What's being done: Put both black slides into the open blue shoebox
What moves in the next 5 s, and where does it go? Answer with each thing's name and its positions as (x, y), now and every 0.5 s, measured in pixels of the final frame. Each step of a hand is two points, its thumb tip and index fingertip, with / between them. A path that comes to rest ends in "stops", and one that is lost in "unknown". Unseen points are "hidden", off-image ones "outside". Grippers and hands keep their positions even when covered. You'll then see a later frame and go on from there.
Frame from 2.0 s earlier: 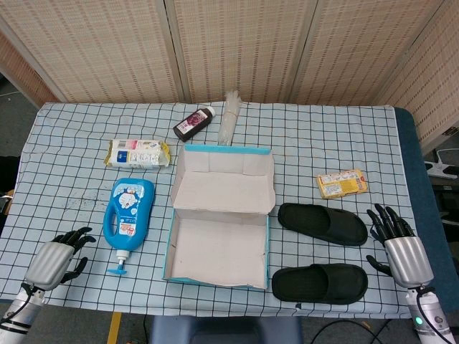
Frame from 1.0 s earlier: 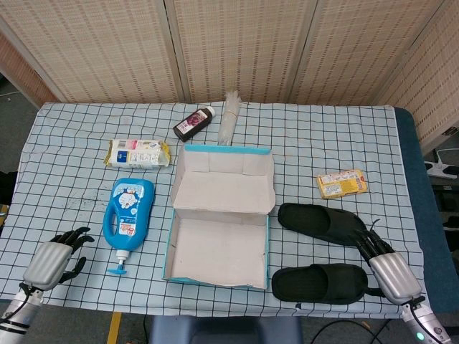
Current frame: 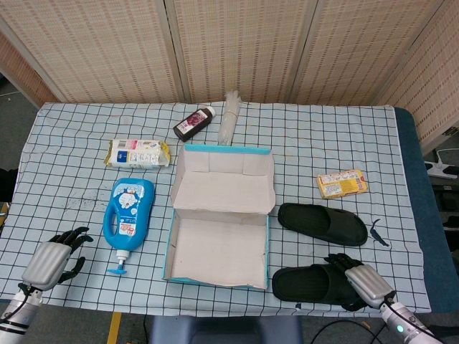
black slide sandal: (320, 284) (322, 287) (335, 274) (318, 259) (259, 258) (210, 262) (219, 260) (223, 260) (223, 259) (224, 262) (224, 263)
right robot hand: (342, 305)/(324, 259) (342, 302)/(331, 267) (359, 292)/(349, 254) (343, 274)/(331, 236) (283, 269)/(270, 233) (232, 265)/(219, 236) (239, 263)/(227, 235) (243, 262)/(231, 235) (242, 258)/(226, 220) (247, 257)/(227, 220) (285, 251)/(272, 212)

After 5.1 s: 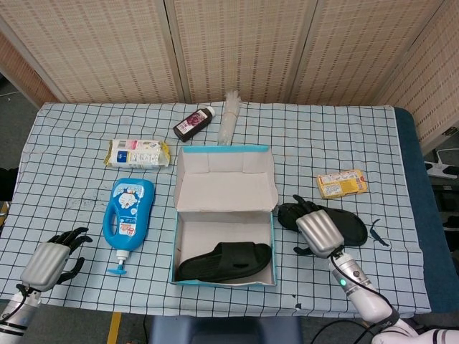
black slide sandal: (323, 224) (323, 224) (323, 224) (324, 221) (332, 207) (298, 212) (237, 221) (222, 221) (229, 227) stops
right robot hand: (294, 249)/(283, 209) (325, 243)/(313, 198) (328, 240)/(319, 199) (328, 239)/(321, 202) (333, 228)/(328, 190) (305, 236)/(295, 195) (247, 248)/(231, 205) (229, 247)/(214, 206) (234, 249)/(219, 213) (236, 251)/(222, 216) (238, 253)/(223, 216)

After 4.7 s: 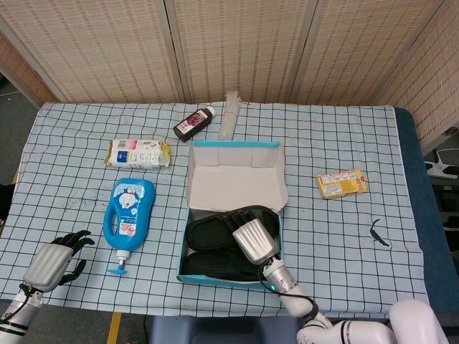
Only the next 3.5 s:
right robot hand: (236, 251)/(223, 217) (239, 254)/(222, 216) (246, 254)/(229, 213) (251, 245)/(237, 212) (255, 241)/(242, 213) (255, 242)/(245, 218) (256, 243)/(248, 222) (273, 249)/(260, 216)

